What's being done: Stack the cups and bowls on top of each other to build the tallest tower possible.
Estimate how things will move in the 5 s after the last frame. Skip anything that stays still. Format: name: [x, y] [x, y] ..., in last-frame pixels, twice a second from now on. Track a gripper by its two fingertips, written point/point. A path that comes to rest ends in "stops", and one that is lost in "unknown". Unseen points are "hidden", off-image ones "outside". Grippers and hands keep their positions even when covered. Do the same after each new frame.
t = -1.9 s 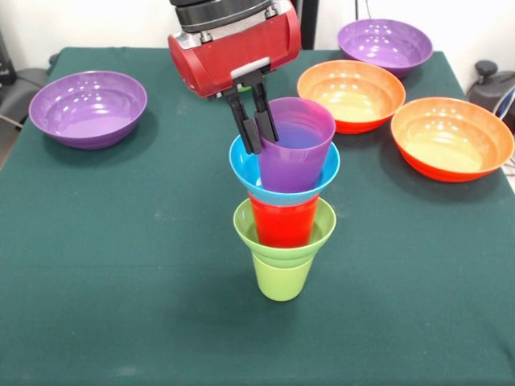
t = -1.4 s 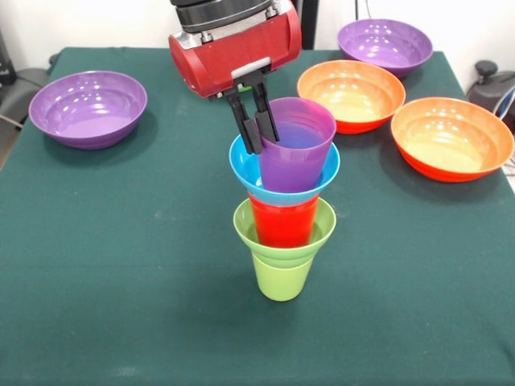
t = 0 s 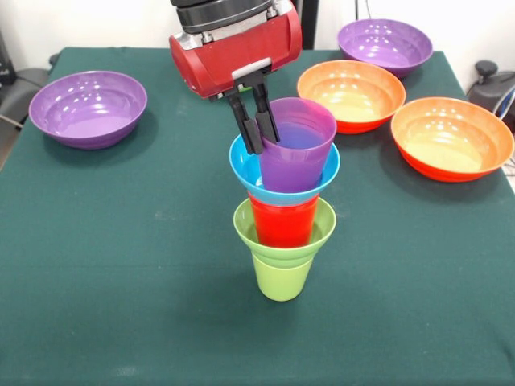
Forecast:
purple cup: [295, 148] [290, 149] [286, 144] [284, 142] [282, 142] [268, 117] [259, 101] [268, 93] [277, 92] stops
blue bowl: [284, 166] [284, 164] [283, 159] [281, 157] [280, 158] [271, 137] [222, 147] [206, 163] [208, 171] stops
red cup: [283, 213] [283, 212] [282, 209] [281, 207] [281, 207] [277, 171] [269, 166] stops
green bowl: [284, 229] [284, 229] [284, 229] [284, 229] [284, 229] [280, 202] [279, 192] [277, 188] stops
light green cup: [282, 266] [282, 266] [282, 266] [282, 266] [282, 266] [280, 252] [277, 241] [274, 236] stops
gripper: [270, 145]/[270, 145] [271, 145]/[269, 146] [289, 136]/[250, 154] [287, 136]/[248, 154] [281, 132]/[241, 150] [278, 121]/[236, 138] [281, 115]/[237, 132] [283, 114]/[240, 132] [280, 99]/[235, 116] [278, 87]/[231, 104] [277, 107]/[231, 124]

